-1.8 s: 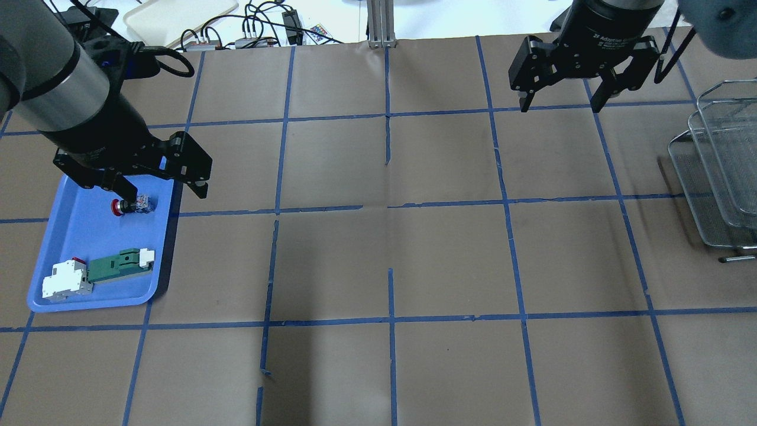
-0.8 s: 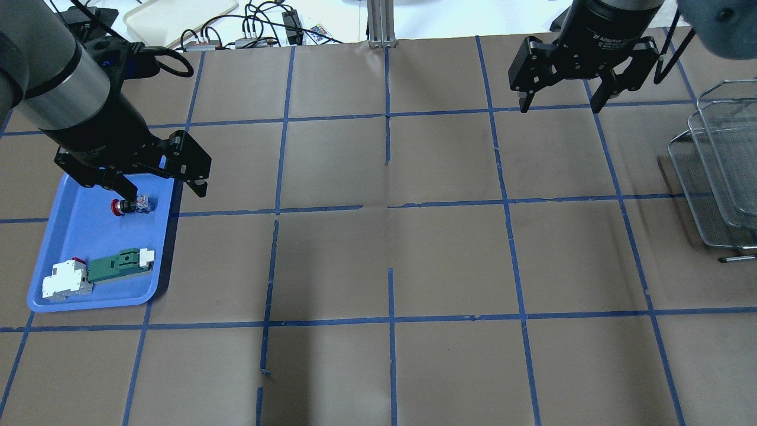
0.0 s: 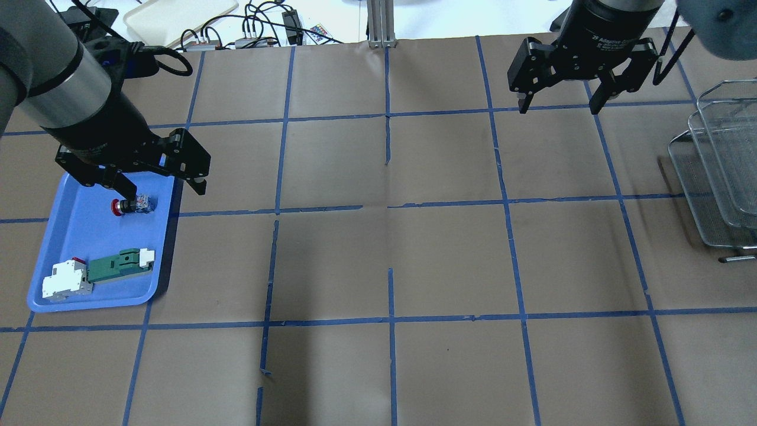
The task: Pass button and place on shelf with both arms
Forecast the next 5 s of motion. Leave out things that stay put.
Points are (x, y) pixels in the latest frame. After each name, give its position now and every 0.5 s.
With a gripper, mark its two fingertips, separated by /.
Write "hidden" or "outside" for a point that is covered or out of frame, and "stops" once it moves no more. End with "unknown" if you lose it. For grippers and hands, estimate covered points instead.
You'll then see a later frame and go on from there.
robot's left gripper: (138, 195)/(202, 190) (104, 201)/(165, 187) (44, 211)/(93, 177) (29, 207)/(58, 162) (50, 190)/(60, 145) (74, 202)/(81, 163) (100, 212)/(107, 175) (109, 220)/(116, 184) (105, 229)/(112, 193) (109, 228)/(115, 192) (113, 228)/(119, 192)

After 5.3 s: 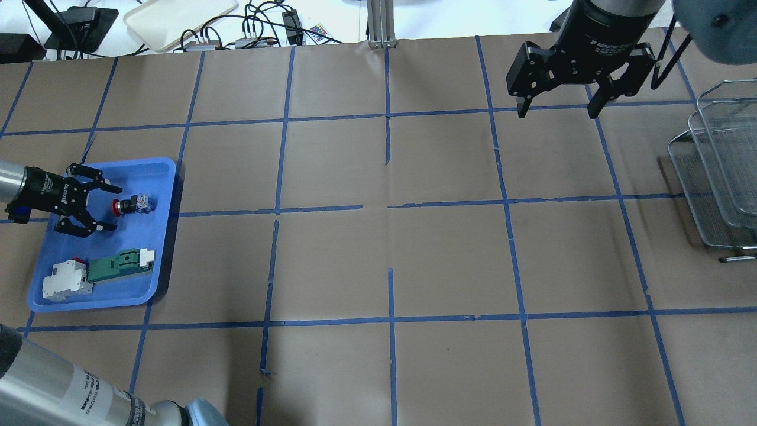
red push button: (132, 206) (133, 206) (132, 200) (169, 162) (255, 139) (335, 123) (404, 123) (434, 126) (445, 128) stops
robot's left gripper: (116, 226)/(121, 193) (123, 220)/(125, 204) (119, 209)/(122, 192) (153, 177)/(159, 158) (245, 146)/(250, 127) (332, 140)/(336, 120) (387, 142)/(388, 122) (418, 147)/(418, 126) (427, 149)/(427, 128) stops
robot's right gripper: (523, 112)/(587, 113) (523, 112)/(587, 113) (523, 112)/(587, 113) (525, 112)/(589, 111) (531, 114)/(593, 106) (545, 118)/(599, 96) (558, 125)/(591, 85) (544, 133)/(549, 85) (512, 140)/(503, 91) (475, 154)/(464, 107) (468, 157)/(457, 110)

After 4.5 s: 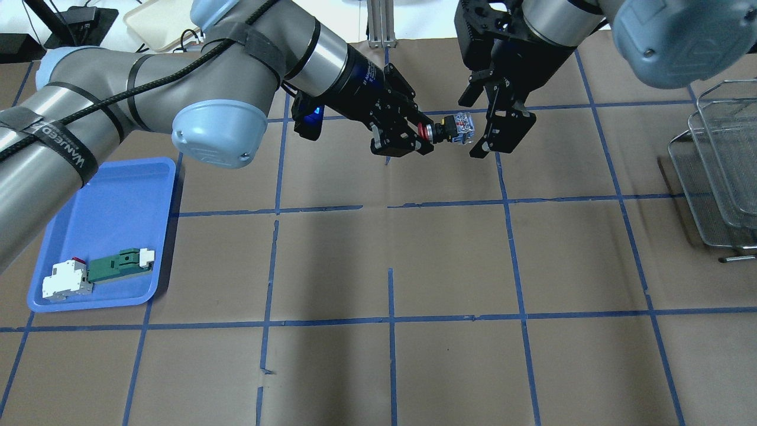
red push button: (448, 129) (448, 128) (448, 128) (447, 129) (446, 132) (446, 132) (446, 131) (446, 131) (492, 125) (566, 113) (631, 121)
robot's left gripper: (430, 151)/(430, 129) (430, 150)/(430, 129) (430, 149)/(430, 128) (431, 149)/(430, 127) (431, 148)/(430, 126) (431, 145)/(431, 123) (432, 143)/(431, 121) (429, 144)/(427, 107) (409, 145)/(412, 91) (286, 142)/(309, 94) (170, 156)/(222, 133)
robot's right gripper: (475, 154)/(464, 107) (468, 157)/(457, 110) (458, 157)/(447, 113) (454, 152)/(447, 125) (454, 149)/(447, 127) (454, 148)/(447, 126) (454, 146)/(447, 124) (456, 145)/(448, 123) (471, 142)/(464, 121) (559, 123)/(553, 103) (692, 126)/(685, 107)

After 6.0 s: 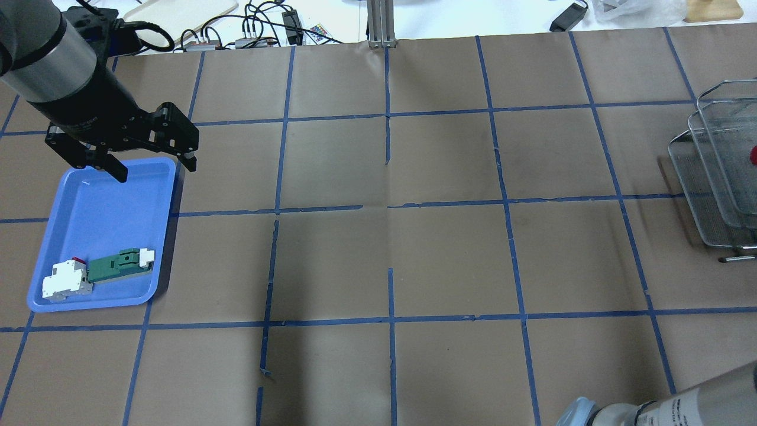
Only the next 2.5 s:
robot's left gripper: (129, 177)/(192, 167) (133, 186)/(195, 180) stops
robot's right gripper: outside outside (655, 120)/(657, 71) (544, 119)/(575, 77) (527, 100)/(582, 78) (524, 94)/(587, 88)

